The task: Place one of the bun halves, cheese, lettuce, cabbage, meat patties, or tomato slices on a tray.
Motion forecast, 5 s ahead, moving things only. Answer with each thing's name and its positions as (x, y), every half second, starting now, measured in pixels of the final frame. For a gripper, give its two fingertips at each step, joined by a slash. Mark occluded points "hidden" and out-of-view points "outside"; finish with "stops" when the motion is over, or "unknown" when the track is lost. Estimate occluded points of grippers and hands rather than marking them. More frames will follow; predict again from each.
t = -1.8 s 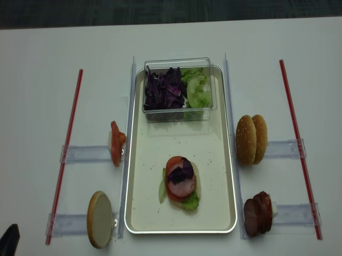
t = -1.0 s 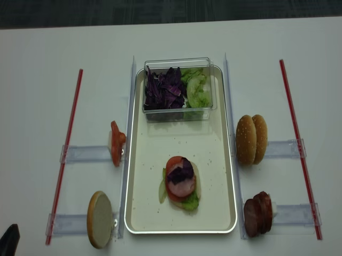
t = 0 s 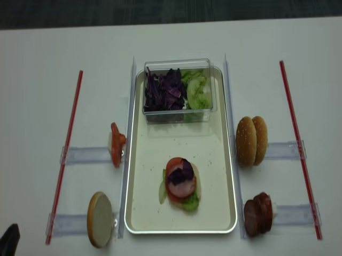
right gripper: outside outside outside outside outside outside (329, 199)/(341, 202) (321, 182)/(339, 185) (312, 142)/(338, 142) (303, 125)/(328, 125) (294, 107)/(317, 107)

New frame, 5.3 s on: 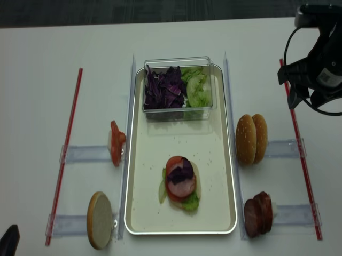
sesame bun top: (246, 140) (246, 140) (246, 140) (246, 140) (246, 140) (246, 140) (246, 140) (246, 140) (245, 138) (244, 134) (244, 135)
right gripper: (291, 108)/(314, 108) (268, 111)/(290, 110) (252, 117)/(274, 116) (244, 127)/(266, 126) (240, 135)/(259, 133) (242, 138)/(258, 135) (243, 139)/(257, 136) (243, 139)/(256, 136) (243, 136)/(256, 133) stops

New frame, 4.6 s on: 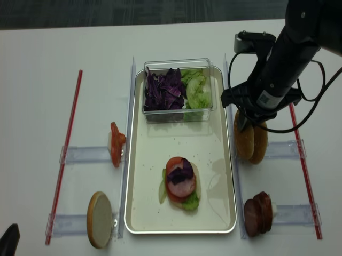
sesame bun top: (244, 133) (244, 136) (240, 154) (232, 179) (217, 174) (207, 163) (197, 169) (187, 174) (179, 179) stops
right gripper: (241, 131)/(255, 128) (241, 134)/(255, 132) (239, 153)/(252, 150) (232, 176)/(245, 175) (217, 171)/(230, 175) (208, 158)/(221, 164) (199, 163)/(212, 169) (191, 168)/(203, 174) (184, 171)/(197, 177) (185, 161)/(199, 172) (188, 153)/(201, 167)

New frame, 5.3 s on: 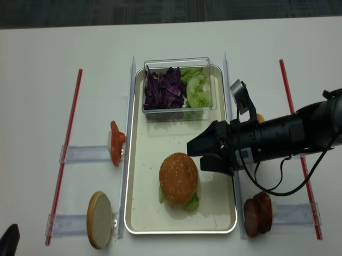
right gripper: (188, 149)/(201, 164) (191, 146)/(208, 159) (204, 134)/(226, 140) (224, 103)/(252, 104) (255, 102)/(286, 98) (264, 102)/(295, 96) (277, 108)/(309, 104) (291, 114)/(324, 112) (304, 125)/(337, 126) (313, 169)/(341, 170) (321, 204)/(341, 208)

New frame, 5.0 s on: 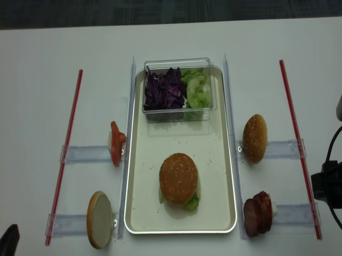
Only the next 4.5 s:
right gripper: (321, 202)/(341, 206) (329, 226)/(341, 233) outside outside outside outside outside outside outside outside

